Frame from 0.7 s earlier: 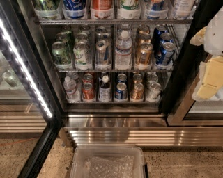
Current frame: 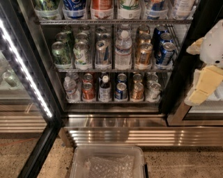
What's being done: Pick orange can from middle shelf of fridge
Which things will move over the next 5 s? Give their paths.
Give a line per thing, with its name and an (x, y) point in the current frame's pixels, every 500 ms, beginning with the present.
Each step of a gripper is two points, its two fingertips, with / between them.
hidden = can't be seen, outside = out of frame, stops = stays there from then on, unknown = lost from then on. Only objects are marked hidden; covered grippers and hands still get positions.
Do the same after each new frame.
orange can: (143, 46) (143, 46) (143, 46) (143, 46) (143, 46) (143, 46) (143, 46) (143, 46) (142, 45) (141, 45) (138, 43)
robot gripper with yellow fingers: (186, 102)/(187, 50) (172, 101)/(176, 56) (157, 100)/(166, 62) (146, 96)/(158, 64) (141, 84)/(156, 55) (140, 84)/(155, 56) (137, 81)/(153, 53) (134, 76)/(152, 48) (132, 72)/(150, 46) (131, 69)/(148, 46) (131, 64)/(145, 48)

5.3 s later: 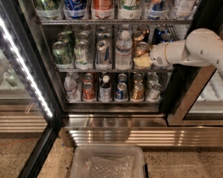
orange can: (141, 54) (141, 54) (141, 54) (145, 54) (148, 55) (151, 56) (151, 58) (154, 56) (162, 49) (162, 50) (161, 51)
orange can: (139, 43) (139, 43) (139, 43) (142, 46) (143, 49) (143, 51) (143, 54) stops
robot gripper with yellow fingers: (134, 60)/(144, 49) (134, 60)/(144, 49) (134, 59)/(144, 49) (138, 58)/(149, 47) (140, 58)/(152, 47) (143, 59)/(155, 47) (142, 61)/(154, 48) (147, 59)/(158, 46) (157, 50)/(169, 39) (158, 50)/(168, 40) (159, 50)/(168, 41)

